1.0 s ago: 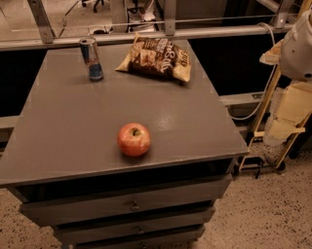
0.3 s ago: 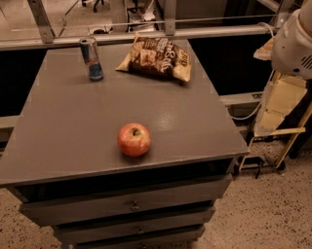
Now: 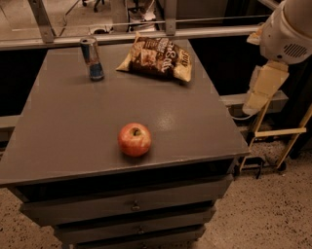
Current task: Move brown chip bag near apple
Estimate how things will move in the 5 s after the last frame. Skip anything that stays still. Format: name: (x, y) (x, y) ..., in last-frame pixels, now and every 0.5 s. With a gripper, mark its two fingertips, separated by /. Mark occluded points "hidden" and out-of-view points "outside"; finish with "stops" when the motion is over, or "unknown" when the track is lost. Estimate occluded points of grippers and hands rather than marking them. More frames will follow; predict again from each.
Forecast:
brown chip bag: (156, 58) (156, 58) (156, 58) (155, 58) (155, 58) (152, 58) (151, 57) (151, 57) (151, 57) (158, 58) (182, 48)
robot gripper: (249, 111)/(248, 40) (227, 81)/(235, 16) (200, 61)/(213, 4) (181, 66)/(192, 19) (161, 70)/(170, 35) (159, 68)/(164, 46) (160, 67)/(162, 54) (160, 67)/(162, 55) (160, 67)/(162, 55) (168, 62)/(171, 51) (194, 48)/(195, 38)

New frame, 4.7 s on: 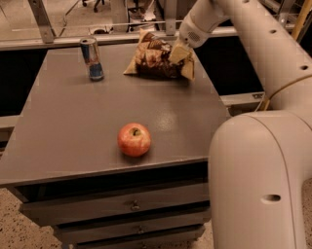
brown chip bag: (161, 58) (193, 42) (206, 33) (199, 35) (189, 35) (178, 42) (160, 67) (151, 80) (146, 89) (145, 98) (145, 105)
robot gripper: (171, 60)/(174, 49) (205, 42)/(207, 32) (222, 32)/(223, 23) (213, 31)/(214, 22) (203, 31)/(205, 22) (193, 38)/(194, 28) (176, 63)/(178, 53) (165, 76)/(167, 66) (159, 84)/(161, 74) (155, 93)/(158, 78) (153, 107)/(163, 66)

